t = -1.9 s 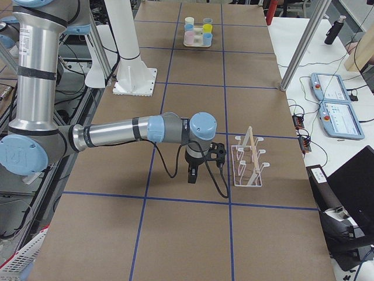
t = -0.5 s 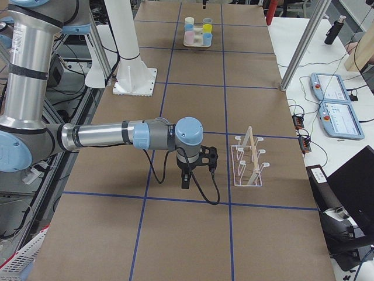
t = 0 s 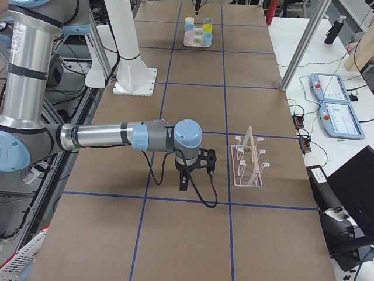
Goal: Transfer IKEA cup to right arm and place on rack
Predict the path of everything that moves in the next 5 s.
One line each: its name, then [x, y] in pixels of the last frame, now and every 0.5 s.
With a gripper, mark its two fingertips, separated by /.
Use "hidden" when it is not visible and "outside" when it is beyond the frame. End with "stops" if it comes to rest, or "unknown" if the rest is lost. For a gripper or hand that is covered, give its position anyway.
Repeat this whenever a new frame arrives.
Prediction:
white cup: [189, 22] [189, 22] [189, 22] [190, 21] [194, 16] [198, 13] [205, 16] [210, 19] [206, 19] [202, 19] [201, 17]
robot's left gripper: [198, 10]/[196, 15] [194, 14]/[192, 19] [192, 17]/[190, 21] [191, 20]/[190, 21] [193, 14]/[193, 14] [201, 5]/[201, 5] [210, 8]/[210, 8] [208, 15]/[208, 15] [203, 22]/[203, 22] [198, 20]/[198, 20] [199, 17]/[199, 16]
robot's right gripper: [186, 166]/[184, 186] [185, 167]/[183, 187] [186, 166]/[184, 186] [186, 166]/[184, 186] [186, 165]/[184, 185] [193, 156]/[193, 176] [205, 135]/[206, 153] [216, 107]/[216, 124] [213, 79]/[211, 97] [203, 62]/[201, 80] [197, 41]/[196, 59]

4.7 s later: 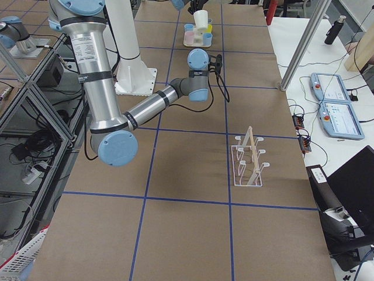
white cup: [201, 19] [202, 16] [202, 13] [198, 11] [193, 9] [190, 8] [189, 9] [188, 9] [188, 9] [190, 11] [192, 13]
robot's left gripper: [197, 19]/[197, 19] [199, 15]/[199, 15] [198, 14]/[198, 13] [192, 11]/[193, 11] [188, 8]/[189, 8] [185, 9]/[185, 9] [184, 10]/[184, 10] [183, 11]/[183, 11] [183, 11]/[183, 10] [182, 12]/[185, 8] [183, 13]/outside
robot's right gripper: [200, 54]/[199, 71] [195, 35]/[195, 53] [192, 18]/[191, 35] [192, 10]/[191, 27] [190, 7]/[189, 23] [190, 5]/[189, 22] [190, 5]/[189, 21] [190, 5]/[189, 21] [189, 6]/[189, 20] [189, 6]/[189, 18] [192, 8]/[191, 20]

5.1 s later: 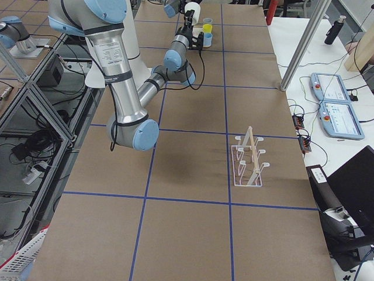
white cup: [192, 13] [212, 42] [232, 72] [247, 101] [246, 130] [243, 151] [239, 157] [238, 161] [241, 164] [243, 167] [242, 169]
robot's left gripper: [185, 13]/outside [198, 21]/[205, 9] [211, 19]/[215, 14] [214, 19]/[218, 15] [216, 17]/[220, 15] [218, 13]/[220, 13] stops
robot's right gripper: [193, 10]/[193, 22] [210, 41]/[211, 53] [235, 72]/[236, 85] [248, 94]/[251, 108] [247, 124]/[251, 139] [243, 148]/[249, 162] [237, 150]/[243, 164] [238, 150]/[244, 163] [243, 152]/[249, 165] [244, 156]/[250, 168] [245, 148]/[254, 165]

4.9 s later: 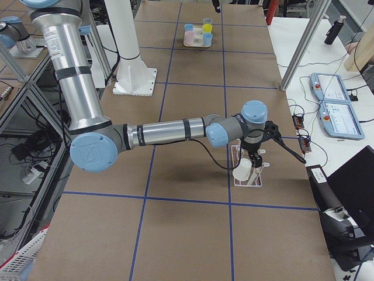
grey cup: [207, 23] [207, 23] [207, 23] [207, 23] [206, 23] [207, 21] [211, 17] [215, 12] [215, 12] [212, 13] [209, 10]
robot's left gripper: [218, 12]/[219, 13] [214, 9]/[214, 14] [208, 12]/[206, 18] [208, 15]/[207, 21] [208, 18]/[207, 22] [207, 17]/[207, 18] [213, 5]/[213, 5] [214, 2]/[214, 2] [213, 14]/[213, 14] [209, 13]/[209, 13] [205, 12]/[206, 12]
robot's right gripper: [245, 149]/[254, 165] [245, 140]/[254, 156] [243, 122]/[249, 139] [239, 114]/[244, 131] [237, 114]/[242, 131] [236, 114]/[240, 131] [234, 95]/[235, 112] [221, 67]/[220, 83] [209, 42]/[208, 59] [197, 20]/[196, 38] [188, 8]/[187, 26]

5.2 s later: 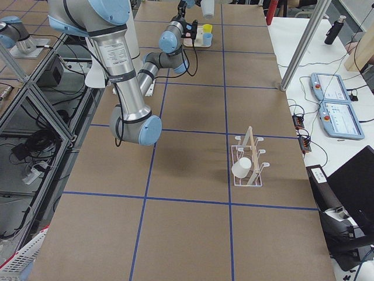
grey cup: [207, 8] [202, 4] [197, 4] [193, 4] [190, 4] [189, 4] [188, 4] [188, 4] [188, 4] [193, 10] [204, 26]
robot's left gripper: [204, 10]/[205, 10] [198, 6]/[199, 6] [191, 5]/[192, 5] [187, 6]/[187, 6] [185, 5]/[185, 5] [184, 5]/[185, 5] [184, 4]/[184, 4] [183, 4]/[184, 4] [182, 6]/[184, 5] [184, 8]/outside [202, 12]/[208, 1]
robot's right gripper: [186, 4]/[185, 22] outside/[183, 16] outside/[183, 14] outside/[183, 13] outside/[184, 13] outside/[186, 13] outside/[187, 13] outside/[188, 13] outside/[189, 10] outside/[191, 11] [205, 24]/[205, 36]

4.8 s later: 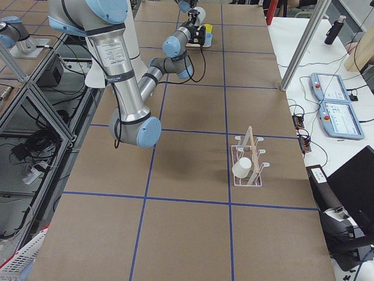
grey cup: [198, 15] [214, 44] [229, 72] [233, 100] [236, 120] [237, 130] [239, 140] [240, 147] [240, 150] [239, 152] [238, 154]
robot's left gripper: [195, 9]/outside [212, 13]/[215, 6] [219, 11]/[219, 10] [219, 9]/[218, 11] [218, 9]/[218, 11] [218, 9]/[217, 11] [217, 8]/[217, 10] [217, 8]/[217, 11] [216, 10]/[216, 13] [211, 16]/[211, 20] [207, 21]/[208, 24]
robot's right gripper: [198, 11]/[197, 23] [215, 42]/[216, 54] [227, 63]/[228, 74] [235, 86]/[238, 97] [234, 117]/[238, 128] [237, 130]/[241, 141] [240, 135]/[244, 146] [243, 137]/[247, 148] [244, 141]/[247, 152] [243, 139]/[247, 155] [242, 137]/[246, 153]

